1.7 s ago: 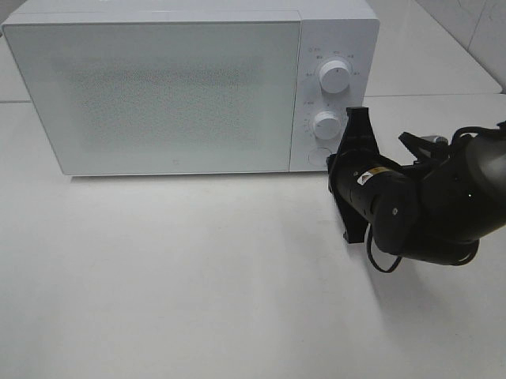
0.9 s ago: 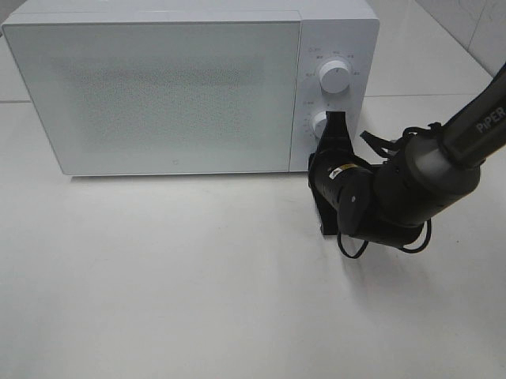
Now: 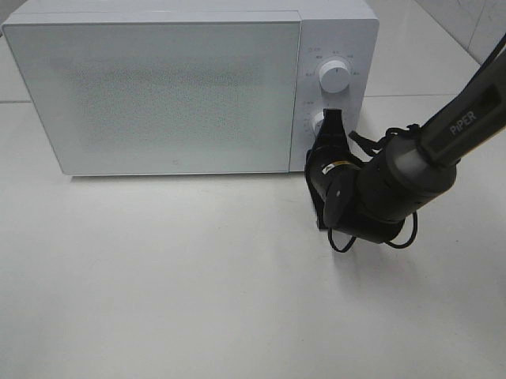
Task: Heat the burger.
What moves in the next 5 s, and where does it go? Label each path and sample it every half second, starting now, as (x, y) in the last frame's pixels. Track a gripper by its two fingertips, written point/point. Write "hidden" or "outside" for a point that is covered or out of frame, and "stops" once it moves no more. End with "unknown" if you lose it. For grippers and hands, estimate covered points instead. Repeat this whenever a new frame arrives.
white microwave door: (164, 97) (139, 137) (120, 158) (105, 167) (96, 172) stops
right gripper: (316, 152)/(316, 159) (316, 152)/(316, 158) (316, 152)/(316, 158) (316, 152)/(316, 159) (318, 157)/(318, 163) (321, 169)/(323, 175) (306, 177)/(306, 185) (286, 185)/(283, 195) (290, 209)/(297, 225) (339, 208)/(326, 227) (389, 193)/(351, 208)

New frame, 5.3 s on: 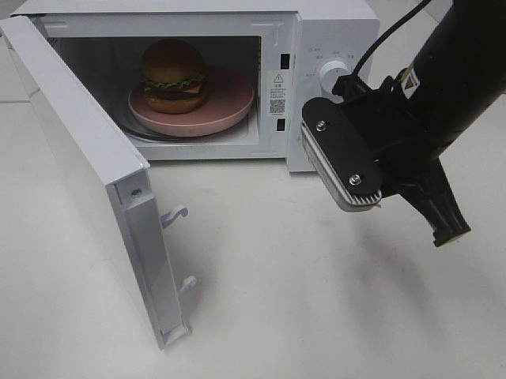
right gripper: (411, 189)/(365, 199) (391, 202)/(349, 219) (335, 186)/(296, 201) (289, 163)/(255, 176) (267, 156)/(235, 169) (244, 148)/(215, 162) (225, 139)/(199, 153) (216, 126)/(195, 146) (218, 127)/(202, 146) (215, 128)/(211, 137) (217, 132)/(214, 140)

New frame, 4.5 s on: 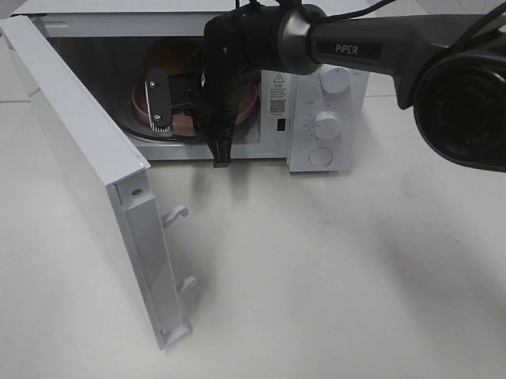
pink plate: (195, 100) (194, 105) (193, 111) (191, 114) (188, 116) (192, 120) (227, 137) (261, 153) (309, 173) (372, 188) (438, 195)
burger with lettuce and cheese: (176, 75) (175, 80) (174, 84) (171, 87) (166, 88) (168, 92) (201, 105) (234, 117) (276, 132) (339, 142) (415, 147)
right gripper: (215, 128)/(211, 137) (217, 132)/(214, 140) (220, 136)/(216, 144) (224, 138)/(220, 147) (230, 139)/(226, 148) (244, 143)/(240, 152) (285, 161)/(280, 171) (325, 180)/(320, 190) (360, 224)/(362, 239) (410, 251)/(416, 268) (451, 258)/(456, 276)

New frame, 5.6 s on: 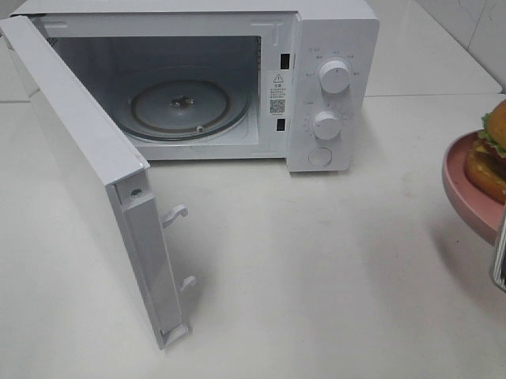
pink plate: (504, 193) (504, 213) hidden hidden hidden hidden (504, 270) stops
burger with lettuce and cheese: (504, 154) hidden hidden hidden hidden hidden hidden hidden hidden (504, 231) (504, 231)
right gripper: outside (504, 253)/(504, 267) (504, 261)/(504, 275) (492, 266)/(489, 280) (476, 266)/(470, 288) (460, 265)/(451, 296) (447, 265)/(436, 302) outside outside outside outside

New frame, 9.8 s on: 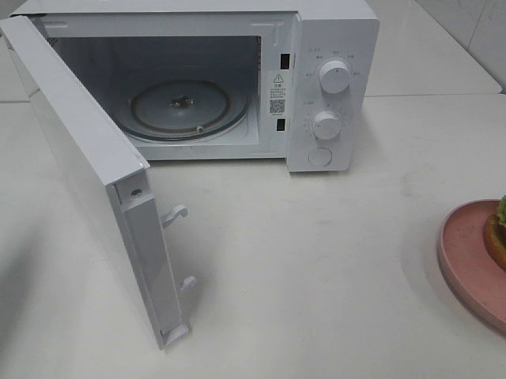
white microwave door: (96, 172) (96, 172) (114, 161) (147, 135) (159, 116) (162, 104) (164, 97) stops
left gripper: outside (9, 126)/(14, 134) (60, 132)/(65, 140) (110, 125)/(115, 131) (147, 104)/(153, 108) (182, 90)/(188, 94) (198, 81)/(204, 84) (241, 137)/(246, 144) (240, 216)/(241, 228) (117, 218)/(113, 232) (24, 196)/(18, 210)

